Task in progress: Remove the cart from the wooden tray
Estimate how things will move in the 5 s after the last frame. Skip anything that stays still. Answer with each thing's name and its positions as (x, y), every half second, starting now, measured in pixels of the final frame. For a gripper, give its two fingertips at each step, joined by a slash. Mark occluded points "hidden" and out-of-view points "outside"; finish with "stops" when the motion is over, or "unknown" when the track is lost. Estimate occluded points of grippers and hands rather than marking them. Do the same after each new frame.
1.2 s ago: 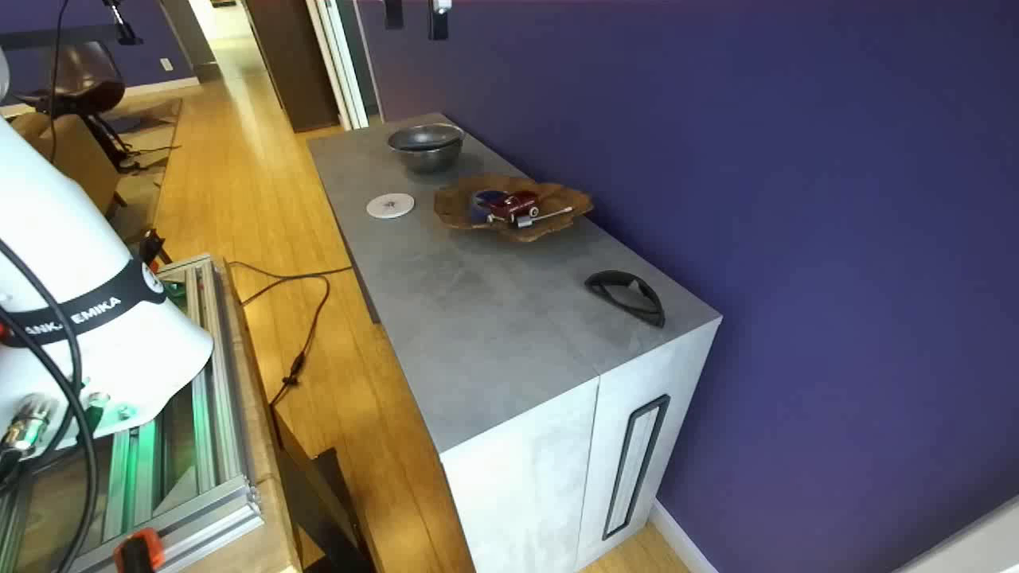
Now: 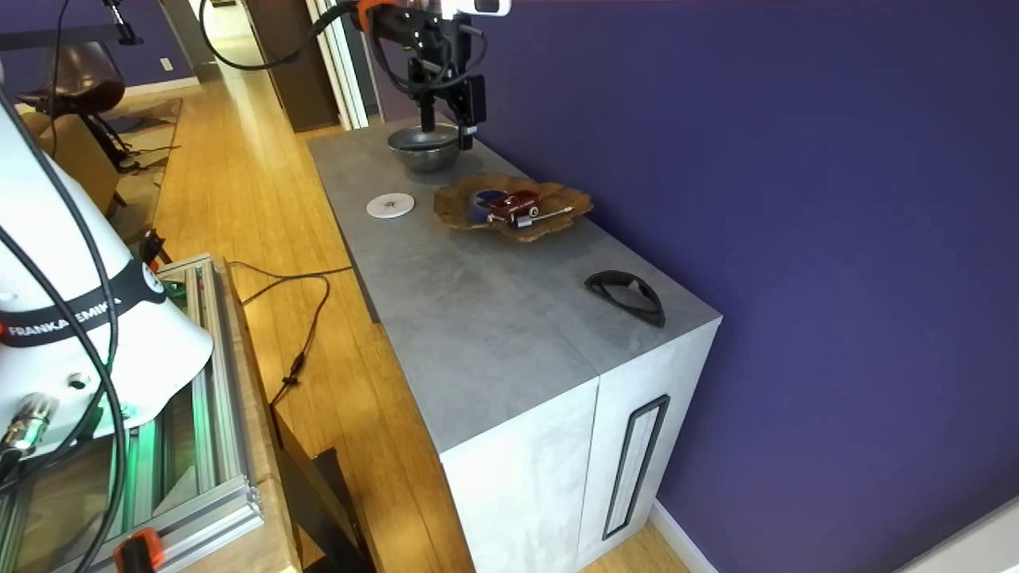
small red toy cart: (513, 205) (513, 205) (513, 205) (513, 205) (513, 205) (513, 205) (514, 206) (516, 207) (516, 185) (512, 172) (502, 198)
gripper: (466, 149)/(432, 133) (494, 143)/(461, 128) (543, 184)/(513, 172) (537, 198)/(507, 186) (511, 196)/(483, 180) (537, 202)/(508, 191) (535, 210)/(508, 200) (531, 210)/(515, 203) (534, 178)/(518, 172) (525, 175)/(510, 166) (512, 199)/(498, 185)

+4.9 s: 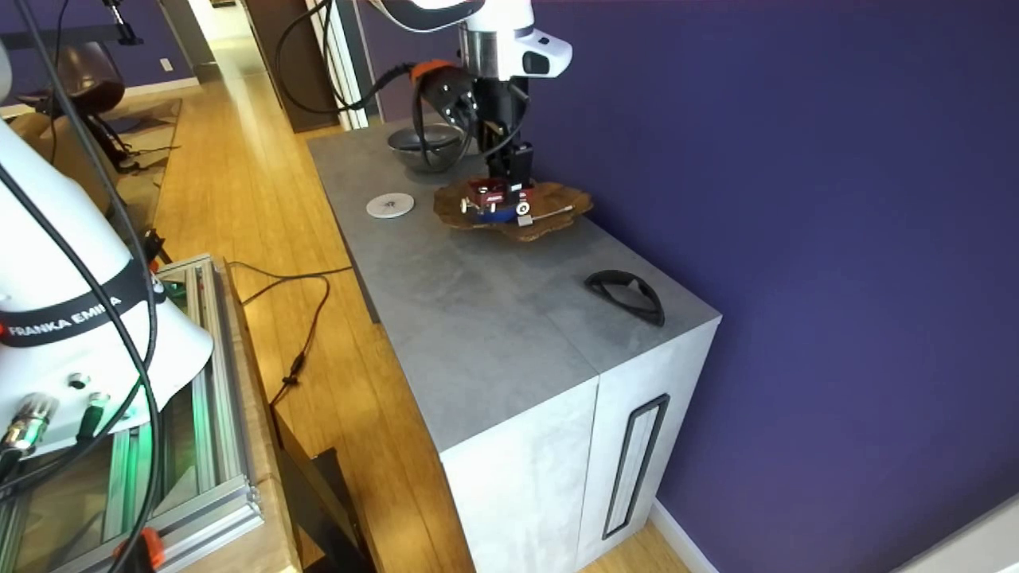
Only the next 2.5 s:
small red toy cart: (498, 196) (512, 203) (555, 257) (558, 282) (556, 303) (554, 320)
gripper: (513, 203)/(499, 189) (523, 208)/(510, 193) (568, 272)/(562, 248) (572, 317)/(569, 291) (561, 332)/(559, 302) (549, 298)/(544, 256)

